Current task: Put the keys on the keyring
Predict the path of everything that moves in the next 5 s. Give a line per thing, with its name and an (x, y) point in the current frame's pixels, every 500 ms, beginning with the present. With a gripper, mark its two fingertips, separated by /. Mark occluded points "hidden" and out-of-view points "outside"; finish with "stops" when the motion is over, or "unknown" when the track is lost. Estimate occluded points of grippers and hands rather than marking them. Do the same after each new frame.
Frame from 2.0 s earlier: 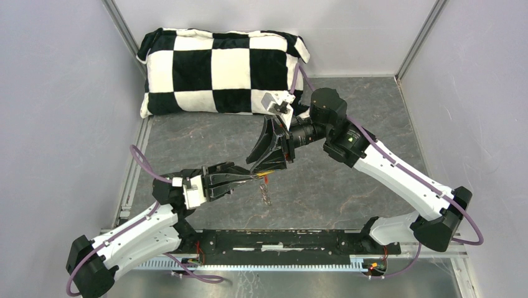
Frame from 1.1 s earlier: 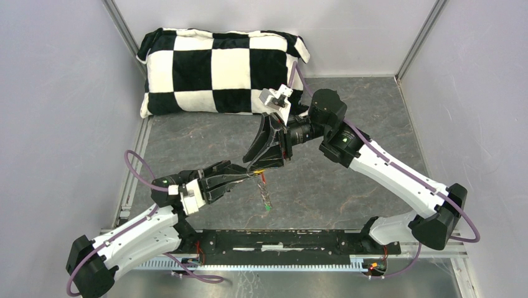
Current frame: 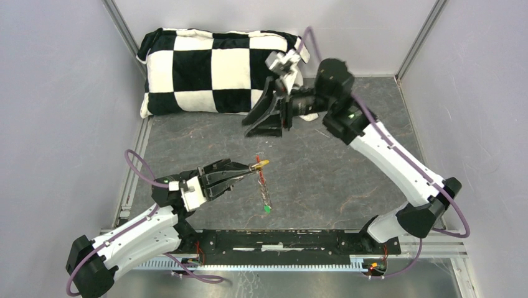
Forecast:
metal keyring with red handle: (262, 180) (262, 154) (266, 157) (271, 162) (268, 160) stops
key with yellow tag: (261, 165) (259, 137) (263, 142) (265, 142) (265, 140) (263, 140) (261, 142) (259, 143) (260, 145) (260, 143) (263, 150)
key with green tag: (267, 208) (268, 176) (270, 183) (274, 185) (273, 183) stops
robot's left gripper: (259, 168)/(259, 168) (259, 142)/(259, 142) (264, 144)/(264, 144) (264, 145)/(264, 145) (264, 145)/(264, 145) (263, 145)/(263, 145) (262, 145)/(262, 145) (262, 146)/(262, 146) (262, 149)/(262, 149) (263, 148)/(263, 148) (261, 146)/(265, 158)
robot's right gripper: (245, 133)/(242, 123) (275, 138)/(274, 123) (268, 148)/(266, 135) (265, 148)/(263, 138) (266, 147)/(264, 132) (274, 148)/(272, 134) (266, 149)/(265, 138) (263, 148)/(261, 138) (262, 147)/(261, 142) (262, 145)/(262, 145) (265, 145)/(265, 145)

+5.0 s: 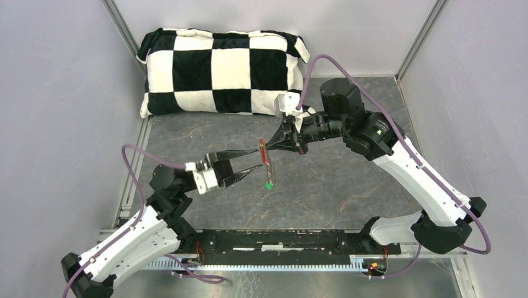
metal keyring with red handle: (266, 161) (268, 170) (267, 169) (266, 168) (267, 168) (267, 172) (271, 176) stops
key with yellow tag: (263, 151) (265, 158) (265, 159) (264, 159) (265, 162) (267, 167) (269, 172) stops
key with green tag: (269, 185) (269, 194) (267, 194) (265, 194) (265, 195) (263, 199) (273, 200) (279, 201) (272, 202) (270, 197) (271, 197)
robot's left gripper: (259, 151)/(262, 163) (264, 148)/(267, 162) (268, 155)/(268, 155) (261, 156)/(261, 156) (261, 167)/(260, 170) (258, 152)/(259, 171) (268, 156)/(267, 174) (271, 164)/(270, 174) (272, 169)/(272, 169) stops
robot's right gripper: (266, 146)/(266, 146) (267, 156)/(267, 156) (267, 161)/(267, 161) (270, 155)/(270, 155) (270, 153)/(270, 153) (272, 159)/(272, 159) (275, 164)/(275, 164) (276, 164)/(276, 164) (276, 166)/(276, 166) (278, 161)/(277, 150) (271, 168)/(271, 159)

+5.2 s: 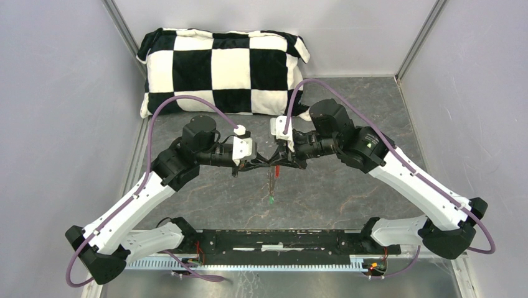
key with green tag: (272, 199) (271, 189) (271, 190) (271, 191) (271, 193) (270, 192) (268, 192) (267, 192) (269, 191) (271, 202) (273, 213)
robot's left gripper: (271, 165)/(271, 165) (269, 162)/(269, 170) (268, 165)/(267, 174) (265, 169)/(265, 169) (264, 158)/(263, 177) (267, 163)/(267, 176) (268, 169)/(268, 170) (263, 170)/(263, 170) (268, 182)/(268, 184) (260, 162)/(260, 174) (270, 164)/(270, 174)

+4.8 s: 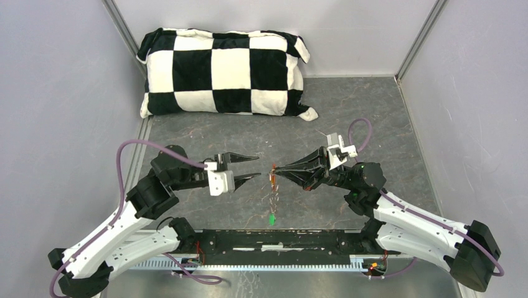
metal keyring with red handle: (274, 186) (275, 183) (273, 183) (271, 186) (272, 185) (274, 181) (269, 186) (269, 184) (270, 180) (271, 176) (269, 175)
key with green tag: (271, 218) (274, 207) (275, 203) (268, 210) (270, 207) (275, 203) (267, 210) (268, 204) (269, 202) (270, 200) (271, 197)
robot's left gripper: (261, 159)/(262, 172) (271, 168)/(271, 175) (269, 172)/(269, 181) (267, 175)/(267, 184) (269, 178)/(269, 178) (270, 179)/(270, 179) (269, 178)/(269, 178) (268, 175)/(268, 175) (267, 176)/(267, 176) (267, 174)/(267, 174) (265, 163)/(265, 176)
robot's right gripper: (275, 168)/(275, 168) (274, 170)/(274, 170) (272, 172)/(272, 172) (270, 172)/(270, 172) (270, 175)/(270, 175) (269, 175)/(269, 175) (262, 166)/(262, 146) (267, 177)/(267, 167) (268, 172)/(268, 169) (268, 170)/(268, 170) (273, 167)/(273, 167)

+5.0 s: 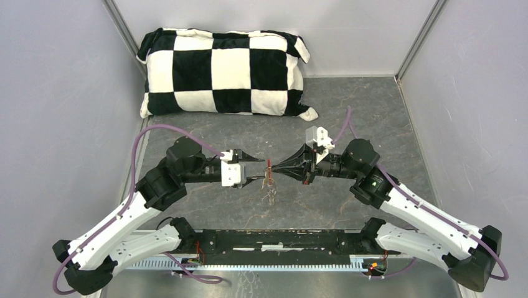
key with green tag: (271, 197) (263, 207) (267, 203) (268, 199) (269, 195) (271, 197) (273, 203) stops
robot's left gripper: (265, 162)/(265, 176) (267, 161)/(268, 169) (270, 171)/(270, 171) (265, 161)/(266, 169) (265, 157)/(266, 167) (269, 165)/(269, 165) (270, 170)/(270, 170) (272, 172)/(272, 178) (270, 163)/(270, 167) (271, 174)/(271, 179) (273, 176)/(273, 176)

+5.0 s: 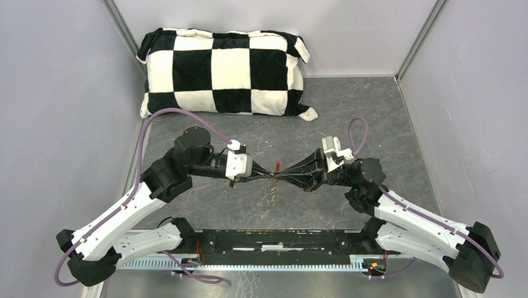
metal keyring with red handle: (275, 179) (273, 188) (273, 176) (276, 151) (276, 140) (273, 150) (268, 174) (273, 172) stops
key with yellow tag: (273, 178) (271, 182) (271, 175) (275, 152) (278, 146) (275, 154) (270, 168) (271, 161) (268, 154) stops
key with green tag: (273, 201) (268, 211) (267, 195) (271, 176) (282, 171) (285, 178) (281, 192) (289, 192) stops
robot's left gripper: (272, 176)/(272, 176) (271, 177)/(271, 177) (274, 160)/(274, 160) (277, 138)/(277, 138) (274, 135)/(275, 138) (242, 101)/(259, 124) (213, 106)/(231, 125) (203, 134)/(220, 148) (188, 130)/(207, 139) (193, 153)/(211, 156) (191, 145)/(211, 148)
robot's right gripper: (274, 174)/(274, 174) (271, 165)/(271, 154) (279, 185)/(284, 158) (273, 164)/(289, 144) (279, 147)/(280, 146) (274, 174)/(274, 174) (277, 184)/(277, 184) (278, 175)/(288, 167) (311, 158)/(330, 149) (360, 153)/(384, 157) (363, 148)/(387, 152)

